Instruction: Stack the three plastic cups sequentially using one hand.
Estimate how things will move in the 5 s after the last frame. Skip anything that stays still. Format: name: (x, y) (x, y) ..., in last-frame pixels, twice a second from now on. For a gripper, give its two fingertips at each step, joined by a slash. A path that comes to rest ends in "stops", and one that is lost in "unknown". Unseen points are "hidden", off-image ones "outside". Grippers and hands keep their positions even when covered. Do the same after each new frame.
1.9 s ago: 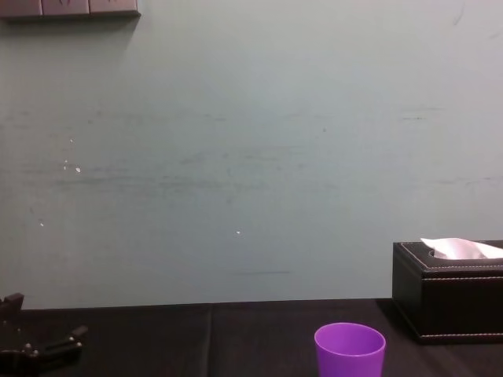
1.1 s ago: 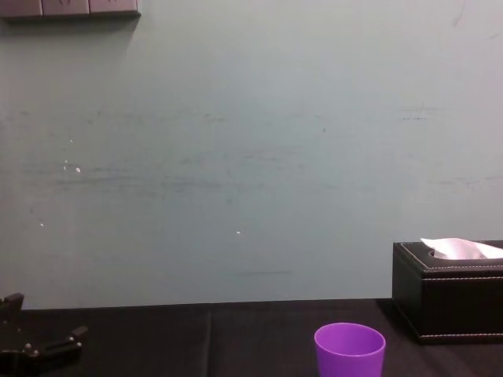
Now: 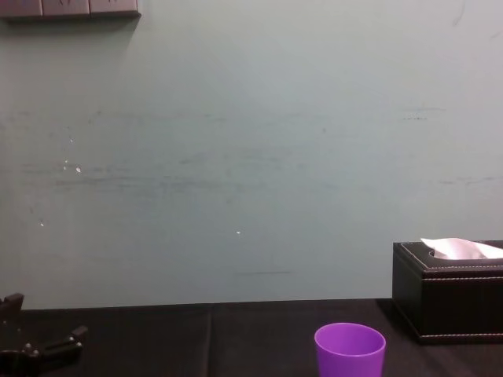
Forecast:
lime green plastic cup: hidden hidden (478, 284) (449, 265) (416, 265) (387, 274) (358, 284) (352, 294) (355, 307) (357, 311) (353, 343)
right gripper: outside outside (456, 284)/(498, 256) (426, 263)/(466, 237) (390, 263)/(430, 237) (362, 274)/(401, 247) (333, 285)/(373, 256) (329, 295)/(366, 264) (332, 309)/(369, 276) (333, 312)/(372, 279) (331, 315)/(372, 275)

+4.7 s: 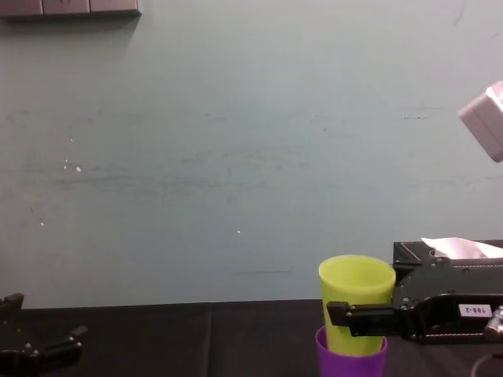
lime green plastic cup: (356, 313) (351, 363) stops
right gripper: (332, 313)/(373, 277) (330, 317)/(371, 273) (338, 309)/(380, 266) (392, 328)/(436, 286) (446, 347)/(492, 306) outside outside outside outside outside outside

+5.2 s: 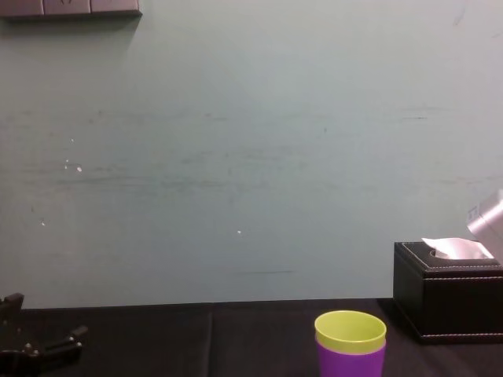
blue plastic cup: hidden hidden (365, 375) (391, 322) (386, 266) (374, 273) (363, 279) (351, 286) (351, 292) (351, 295) (351, 297)
right gripper: outside outside (343, 375)/(380, 375) (369, 330)/(406, 295) (364, 273)/(399, 247) (353, 279)/(387, 251) (342, 284)/(375, 256) (332, 289)/(362, 261) (331, 295)/(361, 266) stops

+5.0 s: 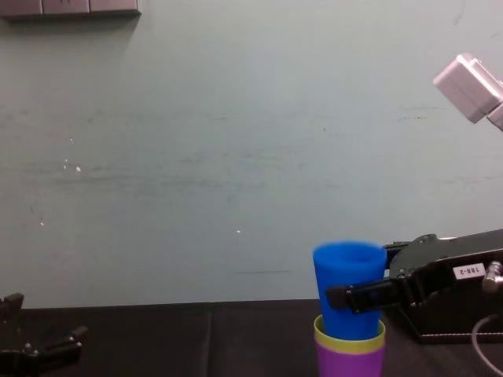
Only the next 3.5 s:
blue plastic cup: (351, 297) (351, 352) stops
right gripper: (330, 298)/(361, 266) (328, 300)/(361, 262) (328, 294)/(361, 255) (390, 285)/(425, 249) (452, 276)/(490, 243) (474, 288)/(501, 256) (486, 305)/(501, 273) (494, 315)/(501, 284)

